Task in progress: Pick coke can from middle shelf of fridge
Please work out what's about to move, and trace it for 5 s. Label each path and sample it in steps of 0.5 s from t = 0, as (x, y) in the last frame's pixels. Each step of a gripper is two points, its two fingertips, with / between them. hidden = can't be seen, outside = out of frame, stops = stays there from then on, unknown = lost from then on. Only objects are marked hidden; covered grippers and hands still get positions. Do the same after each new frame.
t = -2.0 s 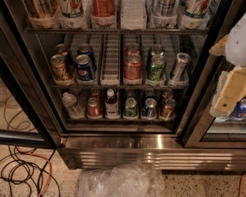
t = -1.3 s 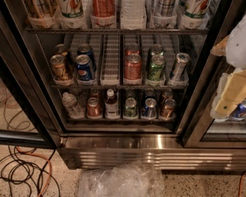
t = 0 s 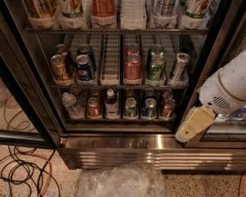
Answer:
robot gripper: (178, 139)/(197, 91) (156, 148)/(172, 105) (135, 146)/(155, 107) (132, 149)/(154, 109) (121, 158)/(151, 115) (109, 172)/(147, 128) (104, 168)/(144, 127) (107, 147)/(148, 111) (113, 131)/(155, 99) (106, 137)/(145, 102) (98, 135)/(134, 99)

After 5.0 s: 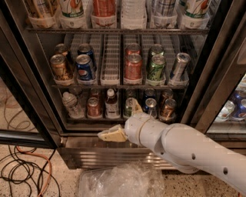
robot gripper: (98, 135)/(134, 99) (101, 119)/(132, 80) (103, 107)/(133, 68) (104, 103)/(134, 63) (106, 99)/(128, 69) (108, 94)/(125, 72) (109, 98)/(134, 66) (122, 88)/(148, 61) (126, 85)/(150, 62) (126, 84)/(148, 62) (122, 84)/(147, 59)

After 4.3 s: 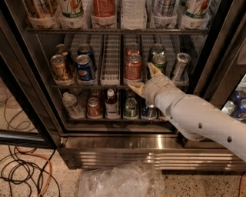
robot gripper: (128, 83)/(149, 63) (124, 84)/(147, 60) (120, 85)/(146, 57) (115, 84)/(143, 54) (115, 76)/(140, 53) (118, 69)/(139, 53) (119, 68)/(139, 53) (119, 67)/(138, 53) (119, 67)/(137, 52) (121, 67)/(137, 51) (121, 65)/(137, 47)

